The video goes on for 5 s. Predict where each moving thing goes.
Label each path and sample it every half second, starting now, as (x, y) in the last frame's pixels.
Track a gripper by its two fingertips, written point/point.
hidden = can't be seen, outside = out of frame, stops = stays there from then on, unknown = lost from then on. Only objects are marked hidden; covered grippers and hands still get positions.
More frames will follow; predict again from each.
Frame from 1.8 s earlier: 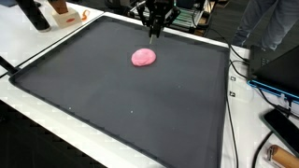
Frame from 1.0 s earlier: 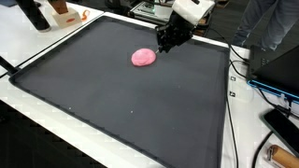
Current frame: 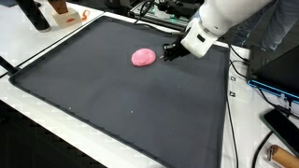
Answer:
thin wooden stick: (163, 56) (163, 56) (163, 58) (159, 58) (155, 58) (153, 58) (152, 54) (152, 44) (153, 34) (154, 29) (153, 29)
gripper: (164, 60)/(169, 59) (164, 60)/(169, 60) (163, 62)/(168, 61) (160, 62)/(165, 62) (155, 62)/(160, 62) (151, 61)/(157, 61) (148, 55)/(155, 55) (148, 43)/(154, 43) (149, 31)/(156, 31) (150, 25)/(156, 26) (150, 26)/(156, 26)

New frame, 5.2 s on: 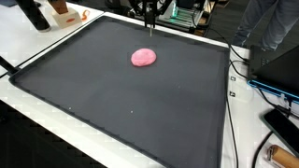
thin wooden stick: (151, 30) (142, 41) (142, 48) (140, 51) (140, 54) (140, 56) (140, 56) (140, 56) (139, 54) (138, 47) (140, 38)
gripper: (146, 27)/(152, 27) (136, 38)/(142, 38) (136, 46)/(141, 46) (135, 49)/(140, 50) (134, 53)/(139, 53) (135, 55)/(140, 55) (135, 56)/(140, 56) (135, 56)/(140, 56) (135, 55)/(140, 55) (132, 47)/(137, 47) (132, 35)/(138, 35)

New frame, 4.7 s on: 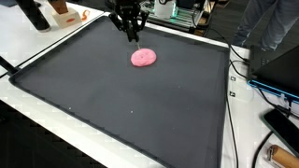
thin wooden stick: (137, 43) (143, 34) (149, 25) (153, 20) (153, 19) (151, 20) (145, 21) (137, 23) (132, 25) (128, 31) (125, 36)
gripper: (131, 42)/(137, 42) (135, 30)/(141, 30) (144, 20)/(150, 20) (147, 16)/(153, 16) (148, 17)/(154, 16) (148, 16)/(154, 16) (136, 17)/(141, 16) (128, 19)/(134, 17) (125, 23)/(129, 20) (120, 30)/(124, 27) (118, 36)/(121, 33)

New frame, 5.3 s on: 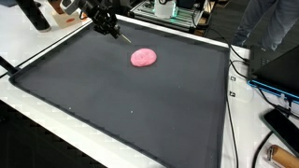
thin wooden stick: (125, 38) (124, 40) (125, 39) (126, 38) (128, 37) (130, 36) (132, 38) (135, 39) (137, 40) (138, 40) (141, 41)
gripper: (118, 38)/(121, 35) (117, 40)/(120, 37) (118, 40)/(120, 38) (118, 40)/(121, 37) (120, 37)/(123, 34) (122, 36)/(126, 33) (125, 37)/(129, 34) (128, 38)/(133, 36) (132, 39)/(137, 38) stops

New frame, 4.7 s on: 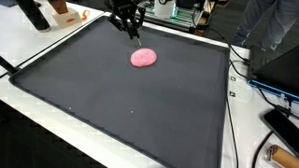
thin wooden stick: (138, 40) (145, 42) (154, 47) (160, 52) (162, 55) (162, 56) (161, 58) (160, 57) (159, 55) (157, 53) (154, 48)
gripper: (132, 39)/(138, 38) (140, 41)/(146, 40) (157, 47)/(162, 47) (163, 54)/(167, 54) (165, 57)/(169, 58) (163, 59)/(167, 60) (163, 61)/(167, 62) (161, 61)/(165, 61) (160, 59)/(164, 59) (158, 56)/(162, 56) (153, 48)/(159, 48)

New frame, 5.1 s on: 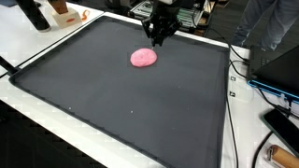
thin wooden stick: (153, 46) (153, 37) (153, 28) (152, 24) (152, 25) (150, 28) (149, 33) (147, 38) (142, 42) (141, 46) (141, 48)
gripper: (153, 45)/(158, 45) (151, 35)/(157, 35) (150, 24)/(156, 23) (150, 20)/(156, 19) (150, 20)/(156, 19) (147, 26)/(153, 25) (147, 33)/(152, 31) (144, 37)/(149, 36) (138, 42)/(144, 41) (138, 45)/(143, 44) (138, 48)/(143, 46)

